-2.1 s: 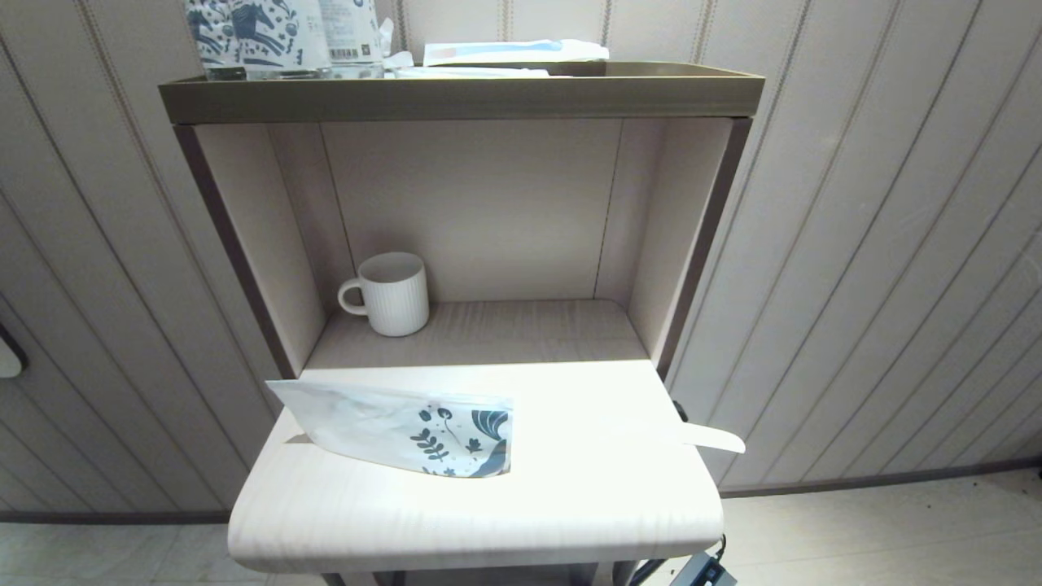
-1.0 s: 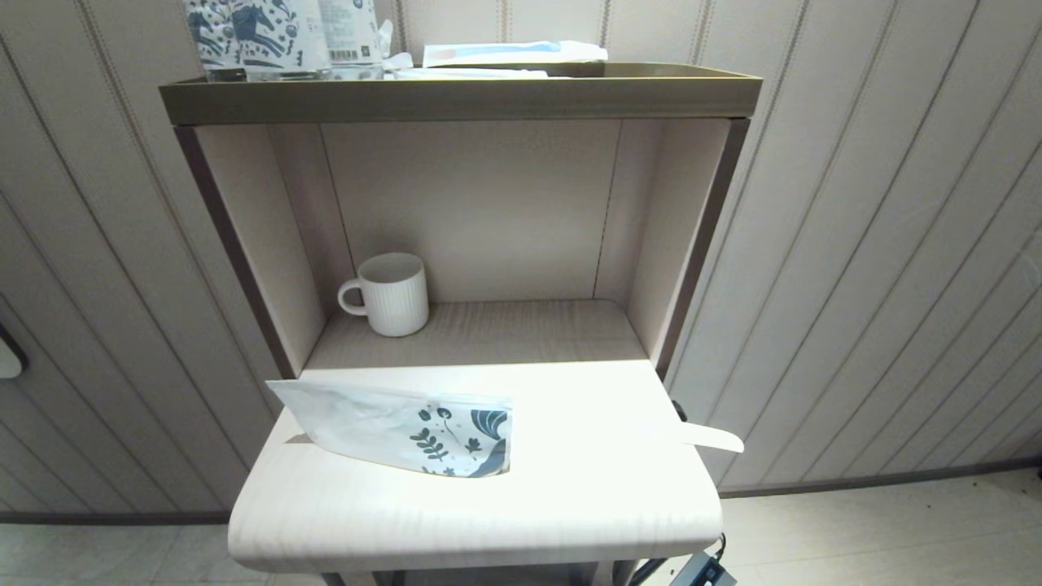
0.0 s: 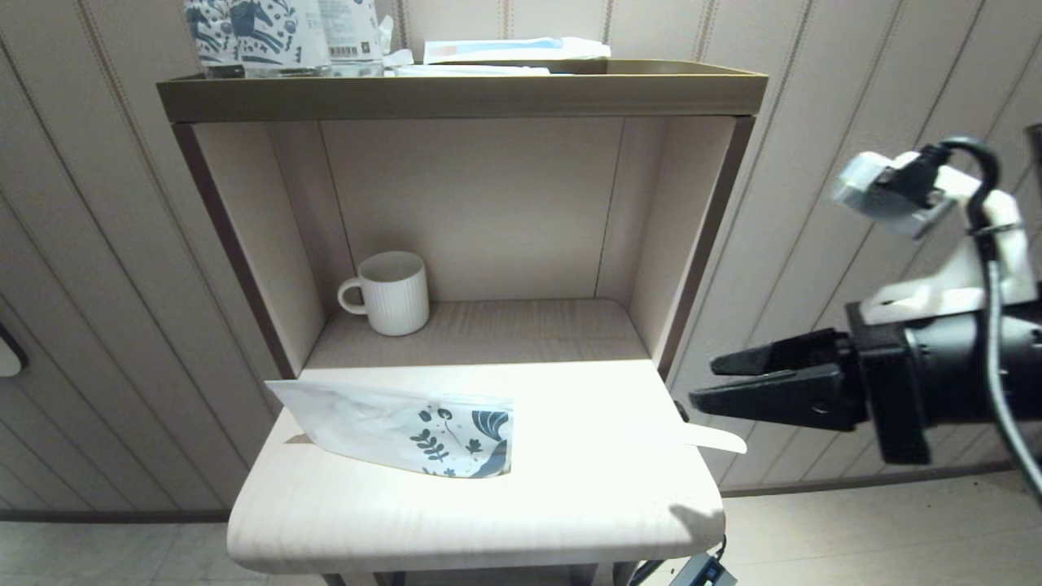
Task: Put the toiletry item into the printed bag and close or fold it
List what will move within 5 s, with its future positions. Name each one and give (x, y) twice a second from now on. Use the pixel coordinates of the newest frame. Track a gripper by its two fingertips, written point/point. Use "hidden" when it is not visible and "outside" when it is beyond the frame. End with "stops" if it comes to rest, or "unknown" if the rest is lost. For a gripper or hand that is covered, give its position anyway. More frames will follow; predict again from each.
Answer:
robot's right gripper: (688, 403)/(710, 369) (565, 389)/(605, 341) (529, 448)/(560, 378) (500, 469)/(531, 392) (464, 469)/(498, 394) (449, 476)/(483, 399) (441, 475)/(477, 398) (437, 476)/(473, 399) (438, 477)/(473, 400) (439, 479)/(475, 401) (448, 460)/(469, 414)

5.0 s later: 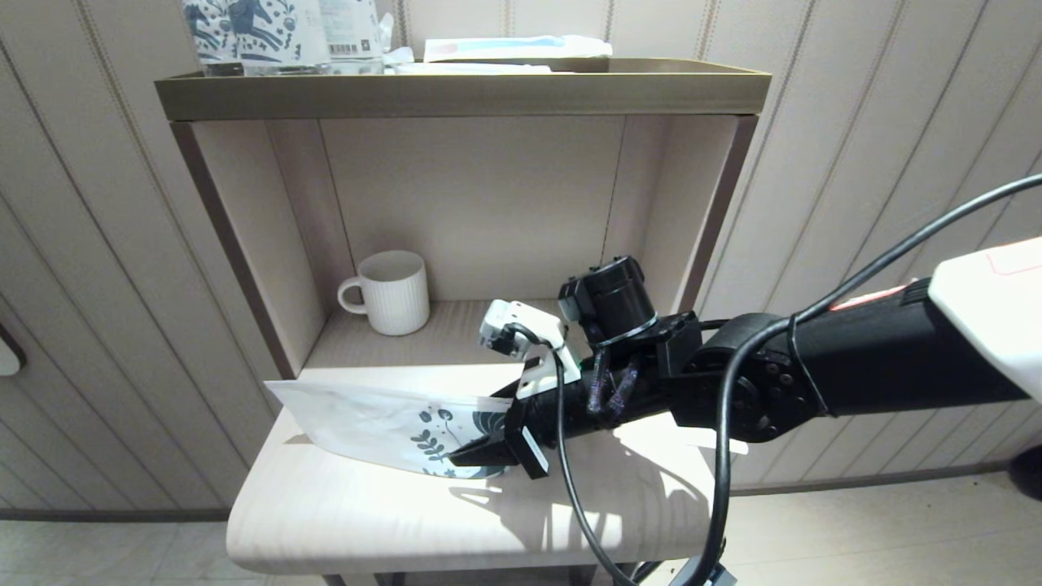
white zip bag with blue print: (407, 430) (408, 423) (455, 414) (513, 404) (519, 426) (457, 430) (431, 433) (427, 432) stops
robot's left gripper: outside outside outside outside (0, 253)/outside (365, 284)/(365, 287) (416, 309)/(415, 384) (422, 301)/(429, 419) (448, 310)/(465, 425) (454, 323)/(471, 443) (456, 322)/(474, 443)
robot's right gripper: (448, 460)/(469, 414) (460, 439)/(461, 437) (474, 431)/(475, 428) (565, 414)/(566, 411) (636, 472)/(635, 467) (515, 448)/(516, 444) (504, 459)/(504, 454) (500, 451)/(500, 447) (491, 448)/(492, 444) stops

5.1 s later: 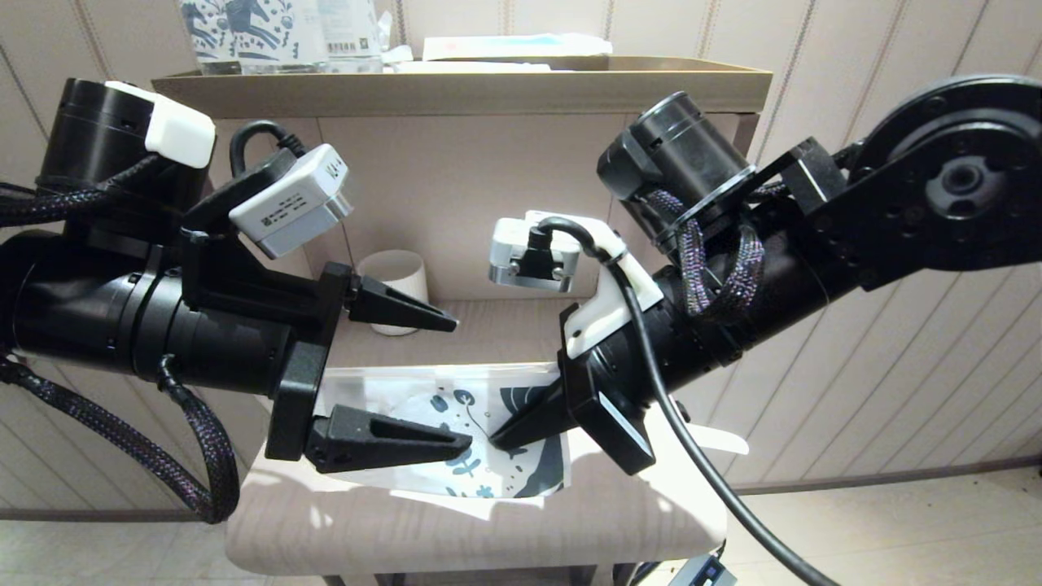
white zip bag with blue print: (423, 430) (421, 429) (420, 429) (418, 428) (428, 425) (449, 424) (469, 435) (489, 448) (512, 463) (534, 478) (543, 480)
robot's left gripper: (456, 324)/(473, 446) (457, 330)/(473, 455) (461, 363)/(467, 407) (462, 386)/(463, 391) (461, 387)/(461, 392) (452, 398)/(452, 403) (438, 402)/(439, 407) (427, 394)/(427, 398) (416, 408)/(416, 412) (400, 420)/(401, 425) (389, 429)/(389, 434)
robot's right gripper: (490, 449)/(491, 444) (489, 448)/(490, 443) (488, 448)/(489, 444) (485, 445)/(486, 441) (496, 446)/(497, 442) (516, 442)/(516, 438) (535, 447)/(535, 443) (559, 461)/(559, 456) (581, 464)/(581, 459) (604, 463)/(603, 458) (615, 468)/(615, 463)

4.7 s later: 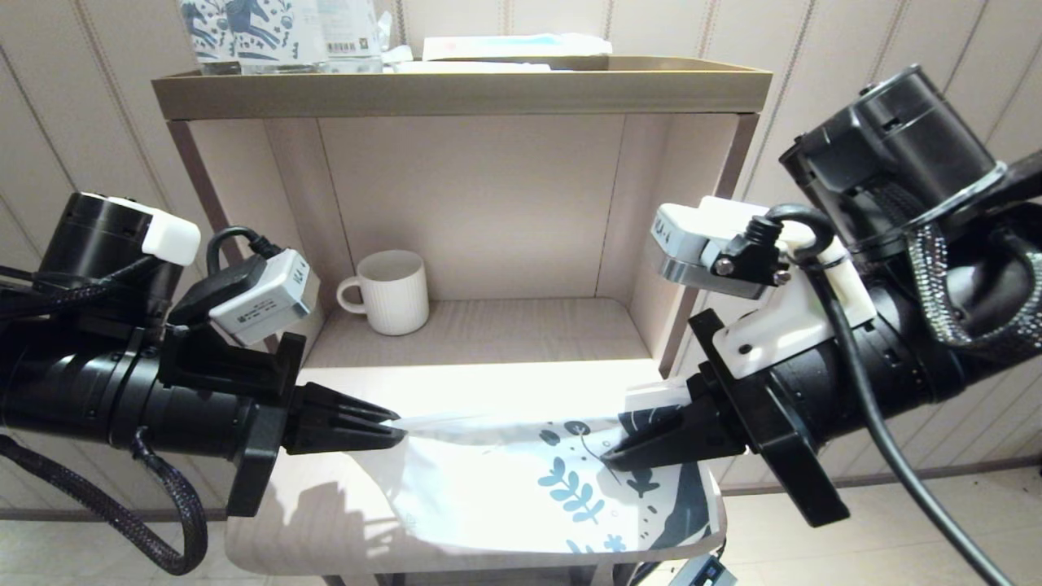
white zip bag with blue print: (541, 480) (546, 480) (547, 480) (548, 478) (546, 473) (535, 468) (525, 462) (517, 456) (511, 452) stops
robot's left gripper: (394, 424)/(394, 429) (382, 428)/(383, 433) (378, 430)/(379, 434) (378, 412)/(382, 453) (377, 405)/(383, 489) (370, 407)/(374, 497) (390, 393)/(392, 485) (407, 395)/(411, 489) (409, 398)/(413, 492) (411, 399)/(415, 491) (417, 399)/(420, 484)
robot's right gripper: (613, 465)/(612, 460) (618, 470)/(618, 465) (619, 470)/(619, 464) (615, 467)/(615, 461) (612, 465)/(611, 460) (611, 467)/(610, 461) (586, 444)/(585, 439) (582, 453)/(582, 448) (587, 449)/(587, 444) stops

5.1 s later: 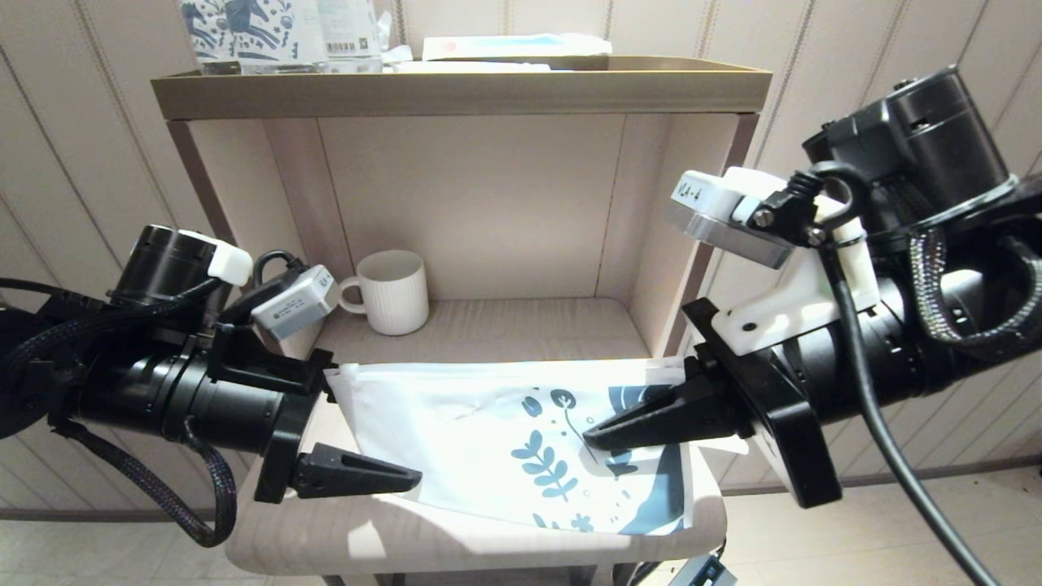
white zip bag with blue print: (513, 444) (508, 438) (508, 444) (509, 445) (511, 446) (511, 423) (505, 400) (496, 381) (494, 373) (494, 362) (488, 355)
robot's left gripper: (417, 403)/(420, 478) (420, 434)/(420, 438) (420, 438)/(420, 440) (420, 439)/(420, 441) (420, 439)/(420, 441) (420, 441)/(420, 443) (421, 429)/(421, 431) (418, 421)/(418, 423) (414, 415)/(414, 417) (408, 407)/(408, 409) (404, 394)/(405, 396)
robot's right gripper: (585, 443)/(585, 438) (584, 443)/(584, 438) (586, 452)/(585, 447) (581, 447)/(581, 442) (580, 485)/(578, 412) (590, 500)/(586, 392) (656, 468)/(645, 361) (775, 473)/(746, 358) (848, 475)/(854, 367) (884, 438)/(897, 387) (894, 420)/(897, 418)

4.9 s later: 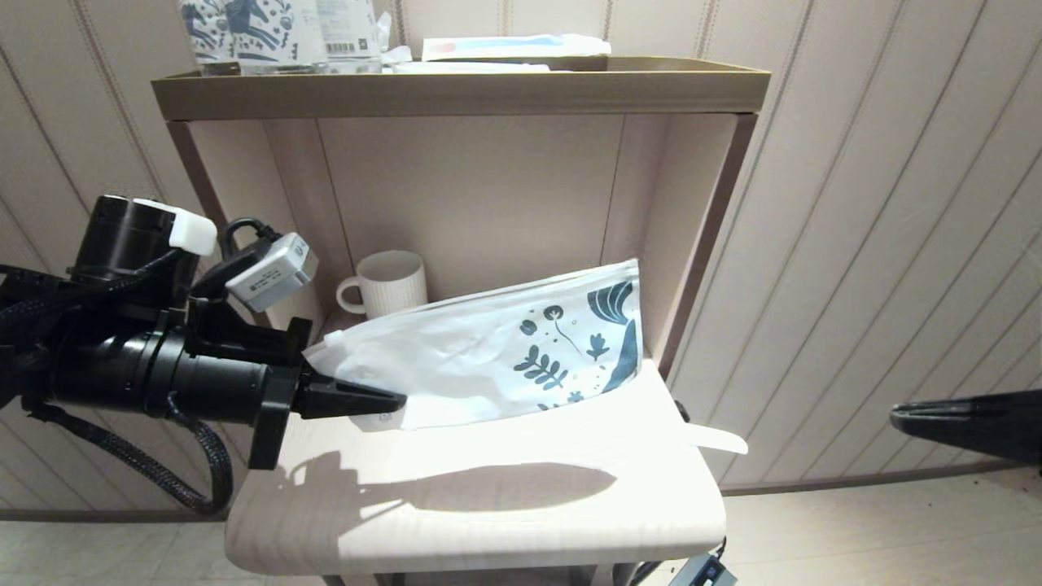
white zip bag with blue print: (488, 356) (487, 352) (485, 354) (484, 359) (484, 361) (485, 366) (489, 370) (492, 373) (495, 380) (503, 396) (503, 396)
robot's left gripper: (405, 397)/(405, 398) (404, 393)/(404, 395) (405, 394)/(405, 396) (406, 397)/(406, 399) (408, 400)/(408, 402) (408, 404)/(409, 406) (411, 406)/(411, 408) (414, 412)/(414, 414) (418, 418)/(418, 420) (426, 431)/(426, 433) (427, 431)/(427, 433)
robot's right gripper: (890, 419)/(892, 416) (910, 454)/(913, 451) (916, 554)/(918, 550) (852, 526)/(854, 522) (793, 477)/(796, 475) (796, 479)/(800, 477) (798, 480)/(802, 478) (777, 515)/(781, 513) (818, 448)/(822, 447) (831, 408)/(835, 407) (837, 394)/(858, 389)

